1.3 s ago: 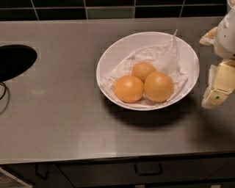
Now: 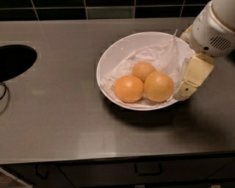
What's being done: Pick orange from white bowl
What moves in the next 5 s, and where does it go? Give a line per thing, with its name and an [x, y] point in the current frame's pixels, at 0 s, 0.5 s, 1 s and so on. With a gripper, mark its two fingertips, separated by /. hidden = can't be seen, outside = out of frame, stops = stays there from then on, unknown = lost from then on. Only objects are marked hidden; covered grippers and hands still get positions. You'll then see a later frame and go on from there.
robot gripper: [178, 98]/[181, 40] [166, 97]/[176, 45] [158, 93]/[169, 54] [155, 92]/[166, 57] [154, 93]/[166, 59] [153, 95]/[166, 61] [152, 95]/[164, 64] [151, 95]/[162, 66] [150, 97]/[161, 69] [149, 99]/[160, 70] [149, 100]/[159, 72]

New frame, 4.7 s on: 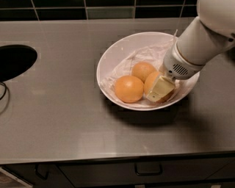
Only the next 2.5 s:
orange: [159, 87] [159, 87] [158, 87] [159, 85] [160, 82] [160, 80]
robot gripper: [149, 99]/[159, 71] [149, 100]/[159, 72] [149, 102]/[160, 73] [150, 102]/[160, 72] [151, 99]/[162, 68] [152, 97]/[163, 65]

